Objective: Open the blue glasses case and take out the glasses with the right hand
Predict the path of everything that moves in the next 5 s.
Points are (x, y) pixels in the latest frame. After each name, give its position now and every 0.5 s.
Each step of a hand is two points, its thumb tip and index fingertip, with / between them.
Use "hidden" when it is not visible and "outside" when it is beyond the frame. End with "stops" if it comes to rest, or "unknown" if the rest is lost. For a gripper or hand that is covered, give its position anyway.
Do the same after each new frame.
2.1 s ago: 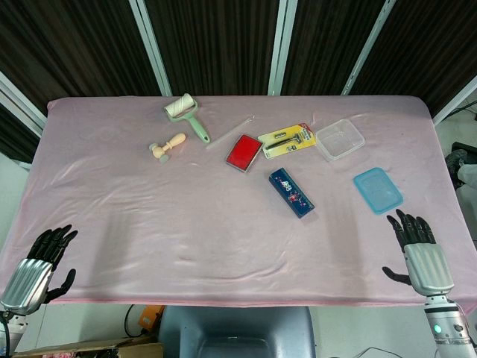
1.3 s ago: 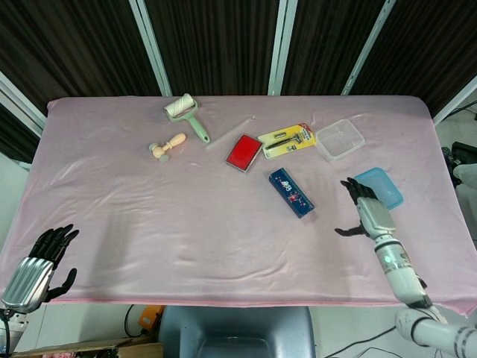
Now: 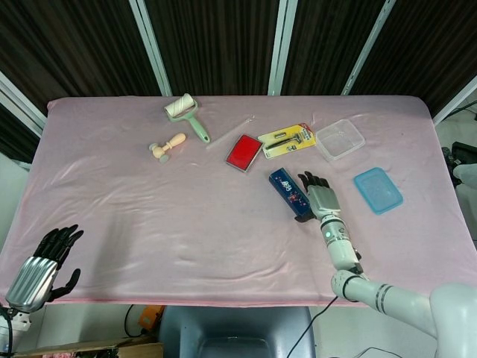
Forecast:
right robot hand: (295, 218)/(298, 175) (304, 205)/(307, 162) (306, 193)/(306, 153) (307, 191)/(302, 161) (305, 190)/(298, 170) (299, 191)/(292, 172) (296, 191)/(290, 173) (295, 192)/(288, 175) (295, 191)/(288, 175) (293, 187)/(287, 172) (288, 180)/(283, 167)

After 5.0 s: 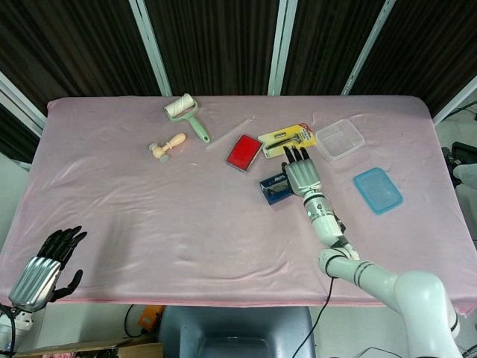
blue glasses case: (288, 184) (285, 180) (283, 178) (282, 178) (282, 178) (278, 182) (267, 198) (272, 217) (291, 223) (295, 217) (293, 214)
thin-framed glasses: (287, 186) (287, 186) (287, 186) (287, 186) (287, 186) (282, 190) (275, 202) (282, 211) (291, 213) (292, 206) (292, 202)
left robot hand: (81, 270)/(86, 233) (79, 269)/(84, 231) (81, 269)/(87, 232) (81, 271)/(88, 234) (81, 272)/(87, 234) (81, 272)/(88, 235) (84, 273)/(92, 236) (90, 275)/(99, 239) (97, 276)/(107, 240) stops
right robot hand: (288, 181)/(284, 168) (283, 173)/(277, 158) (280, 172)/(268, 149) (296, 192)/(287, 179) (283, 201)/(274, 191) (274, 209)/(266, 199) (279, 228)/(271, 218) (306, 241)/(295, 229) (325, 227)/(315, 216) (328, 218)/(317, 202) (321, 213)/(312, 192)

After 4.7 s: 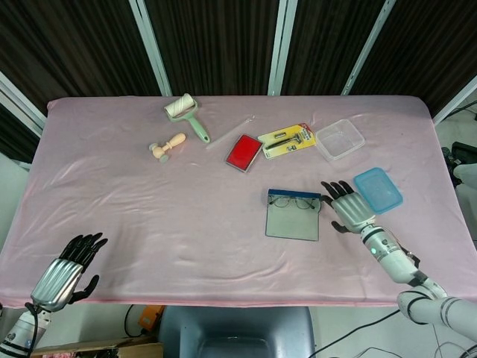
blue glasses case: (293, 214) (293, 214) (293, 214) (293, 214) (293, 214) (292, 214) (290, 207) (289, 200) (292, 198) (303, 196) (315, 192)
thin-framed glasses: (292, 202) (292, 202) (292, 202) (292, 202) (292, 202) (291, 202) (288, 195) (286, 201) (280, 220) (277, 230) (277, 230)
right robot hand: (332, 222)/(320, 200) (312, 204)/(305, 184) (299, 201)/(295, 186) (297, 199)/(295, 190) (296, 198)/(295, 191) (294, 198)/(294, 191) (292, 190)/(291, 183) (291, 185)/(290, 178) (295, 183)/(294, 177) (308, 186)/(306, 166) (318, 192)/(313, 153)

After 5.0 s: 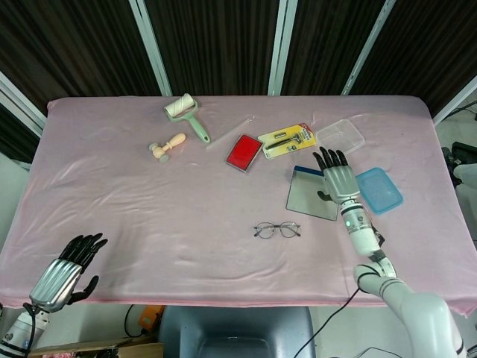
thin-framed glasses: (277, 230) (277, 230) (277, 230) (277, 230) (277, 230) (277, 230) (274, 230) (261, 225) (245, 217) (224, 212) (223, 211)
right robot hand: (318, 192)/(313, 153) (291, 219)/(287, 204) (282, 230)/(279, 223) (281, 229)/(279, 224) (280, 228)/(279, 225) (279, 229)/(278, 226) (275, 228)/(274, 226) (262, 223)/(261, 221) (246, 216)/(245, 213) (226, 210)/(225, 208) (249, 215)/(241, 195)

